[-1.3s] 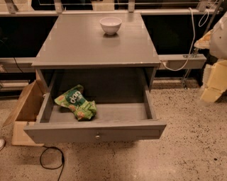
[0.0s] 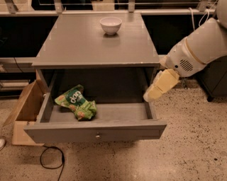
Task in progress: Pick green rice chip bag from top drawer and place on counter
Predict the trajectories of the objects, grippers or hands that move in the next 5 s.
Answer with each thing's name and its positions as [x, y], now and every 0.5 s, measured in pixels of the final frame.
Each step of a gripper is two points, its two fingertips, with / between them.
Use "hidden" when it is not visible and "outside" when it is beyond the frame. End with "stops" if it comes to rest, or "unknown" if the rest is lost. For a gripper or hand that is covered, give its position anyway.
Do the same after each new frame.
green rice chip bag: [76, 103] [76, 103] [76, 103] [76, 103] [76, 103] [76, 103] [77, 103] [74, 103] [76, 102] [77, 99] [91, 96]
robot gripper: [146, 99]/[145, 94] [121, 94]/[121, 90] [118, 91]/[118, 87] [103, 104]/[103, 100] [89, 109]/[90, 105] [78, 110]/[79, 105] [71, 110]/[73, 105] [71, 108]/[72, 105] [73, 104]/[74, 102] [78, 100]/[80, 98] [93, 97]/[94, 95]

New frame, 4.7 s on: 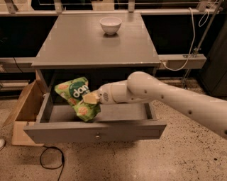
green rice chip bag: [78, 98] [97, 94] [103, 81] [102, 63] [101, 45] [98, 42] [94, 39] [87, 35] [75, 31] [68, 33] [66, 32]
robot gripper: [80, 99]/[81, 97] [99, 96]/[100, 94] [105, 83]/[106, 82] [104, 66]/[105, 64] [103, 49]/[104, 47] [99, 45]/[100, 44] [95, 41]/[96, 40] [88, 37]/[89, 36] [75, 31]/[76, 30] [68, 32]/[70, 30] [66, 30]/[67, 29]

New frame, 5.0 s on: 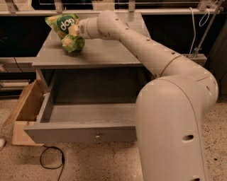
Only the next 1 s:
green rice chip bag: [66, 32] [70, 37] [70, 39]
robot gripper: [66, 30]/[67, 29] [67, 29]/[70, 25] [73, 25]/[76, 22]

